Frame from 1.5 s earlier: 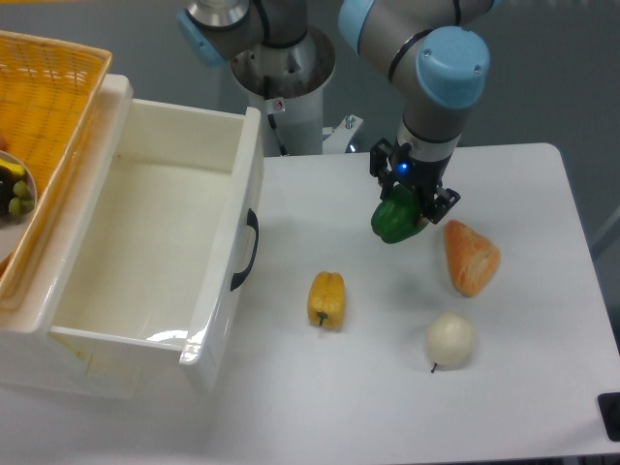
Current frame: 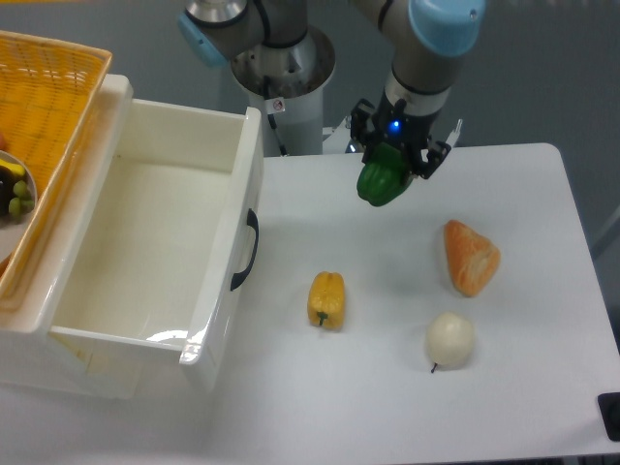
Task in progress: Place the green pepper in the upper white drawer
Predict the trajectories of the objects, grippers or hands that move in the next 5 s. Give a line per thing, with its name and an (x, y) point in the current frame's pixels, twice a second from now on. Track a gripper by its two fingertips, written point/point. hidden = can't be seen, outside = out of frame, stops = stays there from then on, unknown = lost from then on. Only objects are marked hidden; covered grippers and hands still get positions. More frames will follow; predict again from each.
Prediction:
green pepper: (384, 175) (353, 165) (325, 160) (295, 160) (252, 170) (224, 173) (201, 177) (185, 182) (175, 185) (170, 187) (184, 228)
gripper: (392, 176)/(377, 167) (357, 159)/(338, 153) (333, 158)/(313, 152) (304, 158)/(283, 151) (263, 169)/(240, 161) (235, 171)/(214, 162) (209, 177)/(188, 167) (197, 183)/(174, 173) (185, 186)/(162, 174) (181, 188)/(155, 174) (194, 192)/(144, 166)

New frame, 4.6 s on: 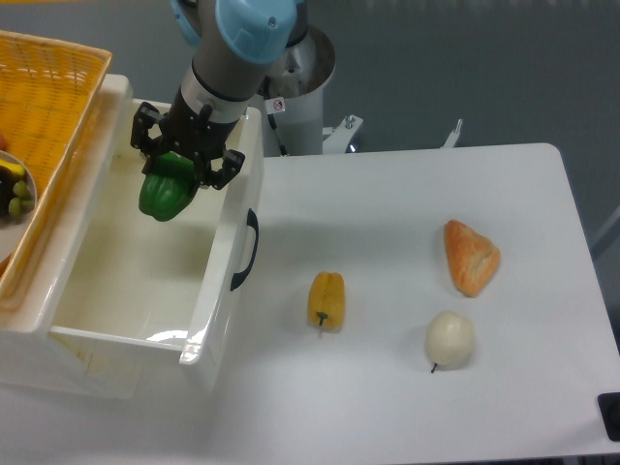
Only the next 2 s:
green pepper: (169, 187) (189, 239) (190, 243) (191, 246) (193, 249)
gripper: (182, 189)/(154, 175) (195, 192)/(142, 164) (199, 189)/(140, 158) (288, 190)/(226, 166) (374, 185)/(315, 164)

